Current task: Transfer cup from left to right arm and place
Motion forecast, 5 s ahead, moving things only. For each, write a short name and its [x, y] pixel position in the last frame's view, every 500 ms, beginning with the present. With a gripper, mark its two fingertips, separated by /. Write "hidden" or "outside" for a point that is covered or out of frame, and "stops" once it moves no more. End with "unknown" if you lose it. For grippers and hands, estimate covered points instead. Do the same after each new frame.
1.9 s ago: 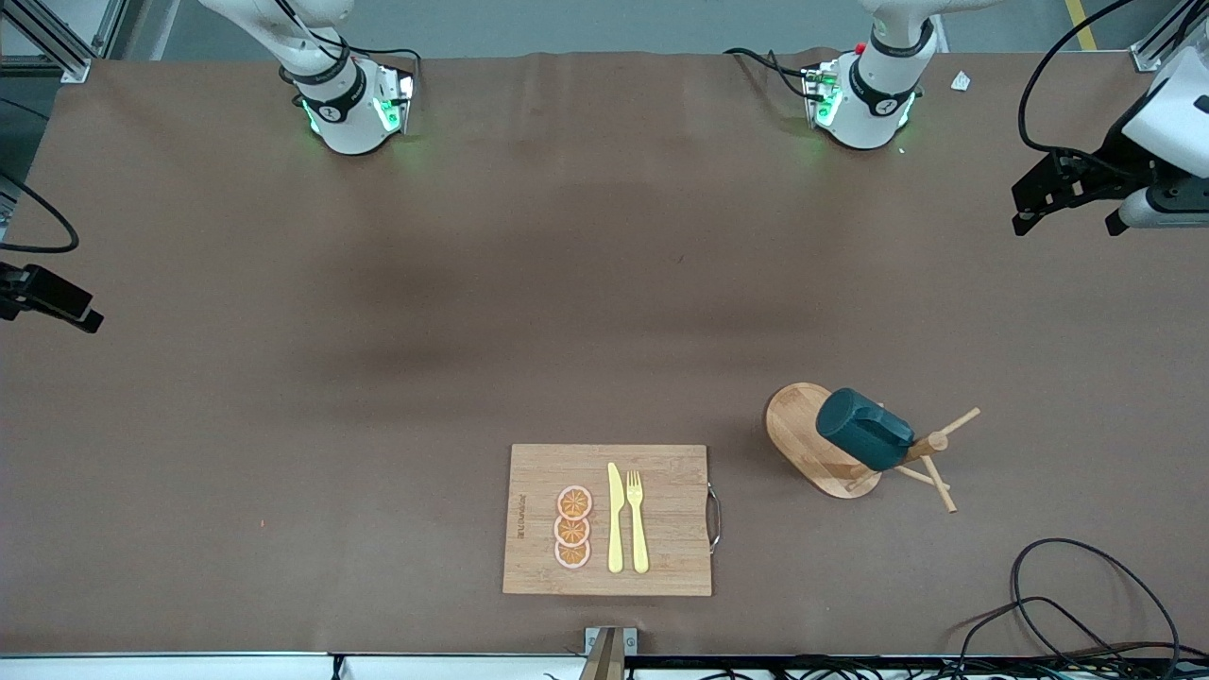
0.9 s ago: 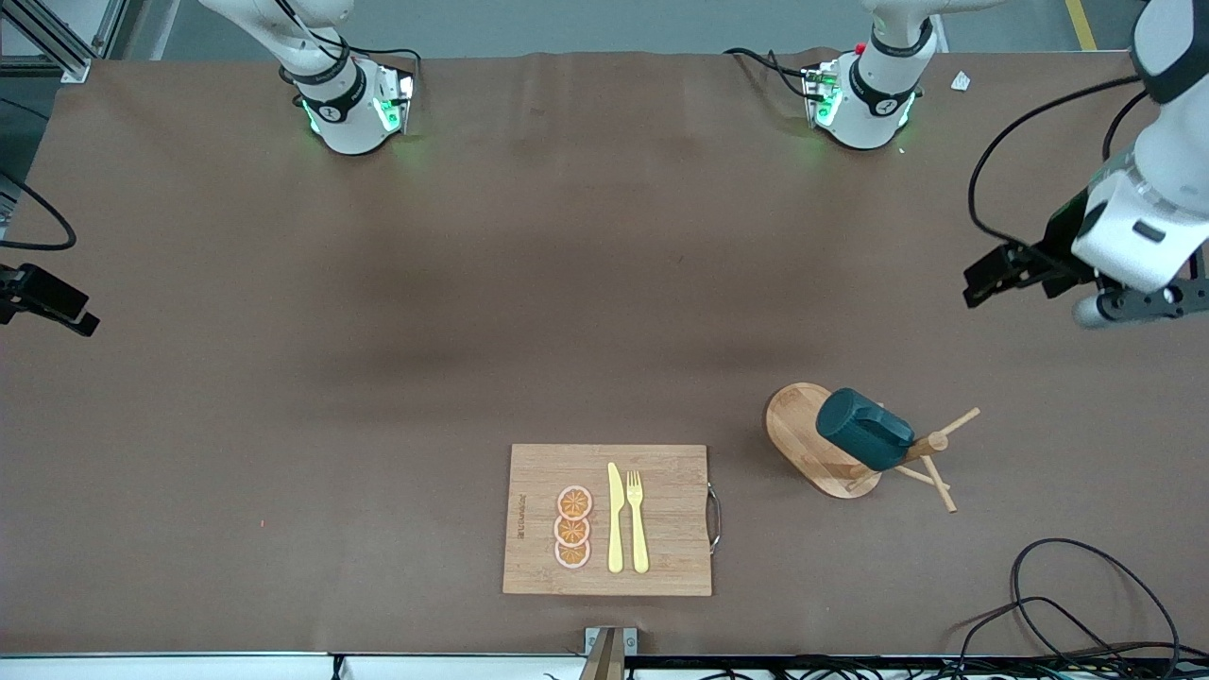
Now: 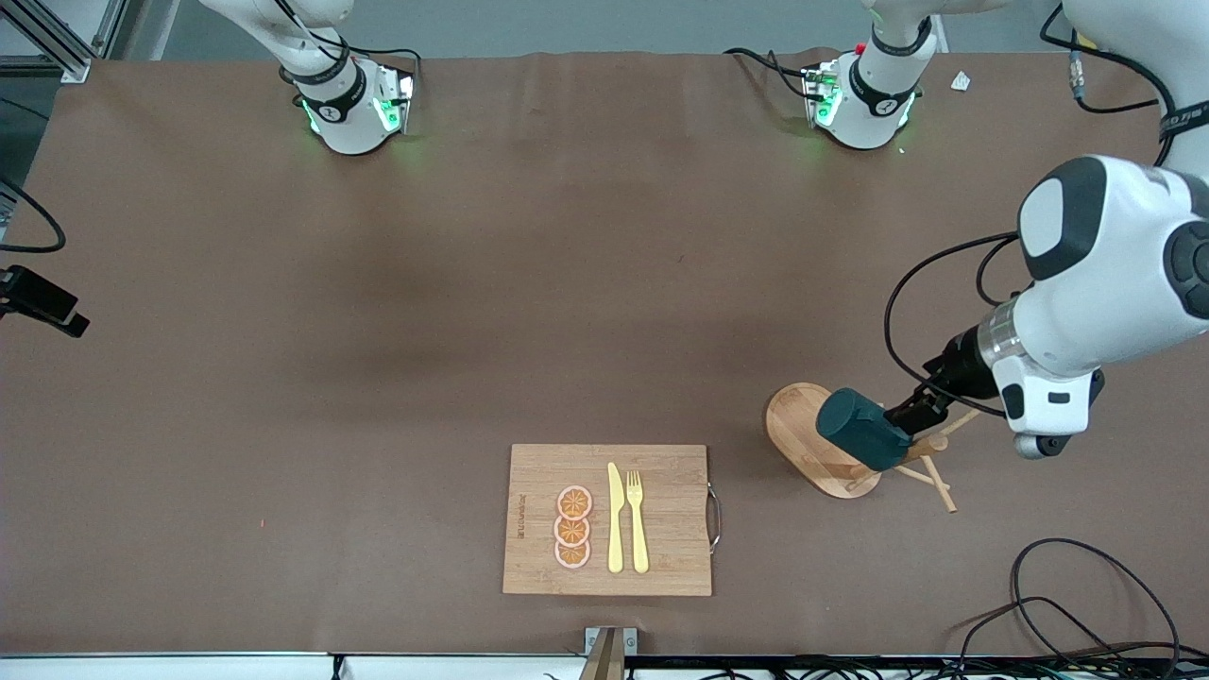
dark teal cup: [865, 429] [865, 429] [865, 429] [865, 429] [816, 405] [742, 375] [671, 351] [646, 345] [622, 338] [612, 334] [610, 330]
robot's left gripper: [891, 418]/[926, 372] [867, 445]/[890, 396] [853, 452]/[873, 402] [853, 452]/[871, 408] [826, 440]/[847, 398] [713, 384]/[752, 351] [633, 352]/[675, 326] [602, 345]/[641, 322] [597, 348]/[636, 329] [587, 335]/[631, 314] [568, 274]/[609, 251]

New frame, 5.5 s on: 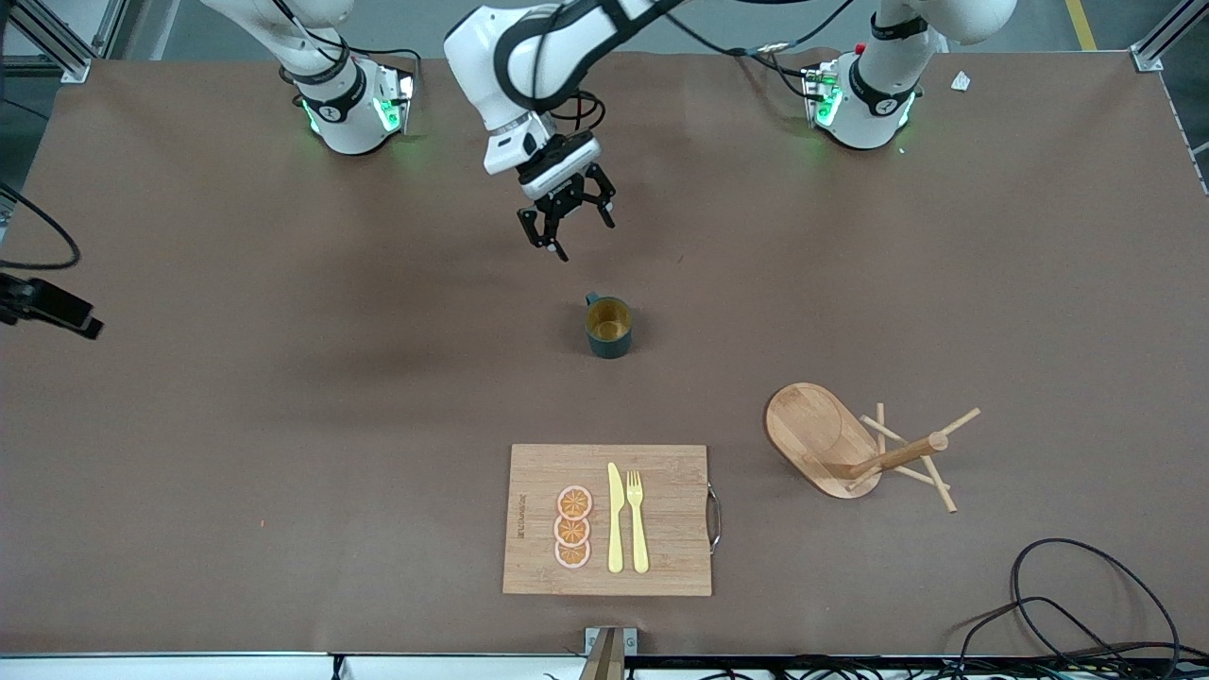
dark teal cup: [608, 327] [608, 327] [608, 327] [608, 327] [608, 327] [608, 327] [548, 349] [434, 390] [311, 416] [280, 421] [285, 419]
robot's left gripper: [566, 257]/[608, 227] [646, 301]/[690, 259] [769, 350]/[823, 307] [909, 375]/[971, 341] [1000, 344]/[1072, 320] [1037, 282]/[1119, 272] [1028, 256]/[1106, 251] [999, 251]/[1080, 249] [997, 251]/[1078, 249] [992, 254]/[1073, 253] [989, 261]/[1071, 261]
robot's right gripper: [18, 316]/[92, 330] [116, 349]/[182, 356] [255, 348]/[320, 351] [446, 345]/[497, 371] [573, 339]/[611, 372] [611, 320]/[639, 349] [621, 339]/[624, 341] [478, 388]/[480, 389] [291, 419]/[294, 420] [289, 417]/[293, 418] [226, 447]/[260, 451]

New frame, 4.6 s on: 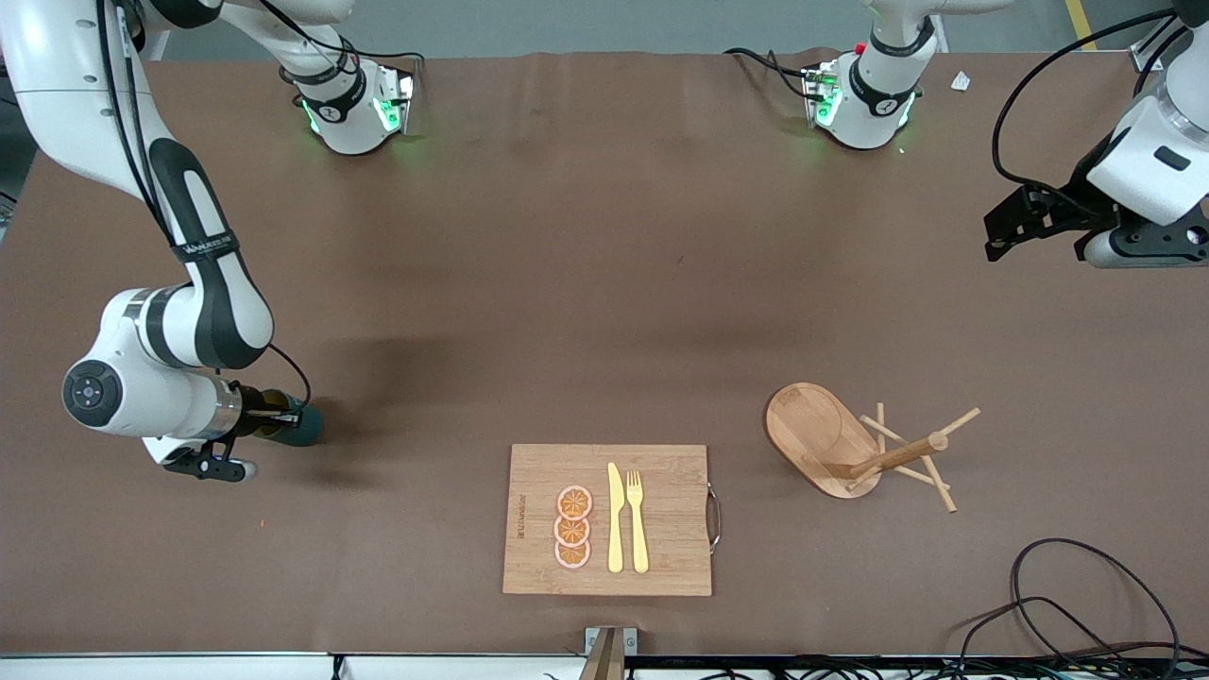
robot's left gripper: [992, 255]/[1073, 254] [984, 270]/[1064, 270] [983, 274]/[1063, 275] [986, 271]/[1068, 273] [991, 270]/[1074, 274] [991, 270]/[1074, 274] [1002, 268]/[1086, 270] [1008, 266]/[1092, 268] stops
robot's right gripper: [289, 417]/[296, 418] [182, 459]/[231, 464] [64, 372]/[141, 376] [47, 285]/[126, 289] [36, 268]/[116, 271] stops

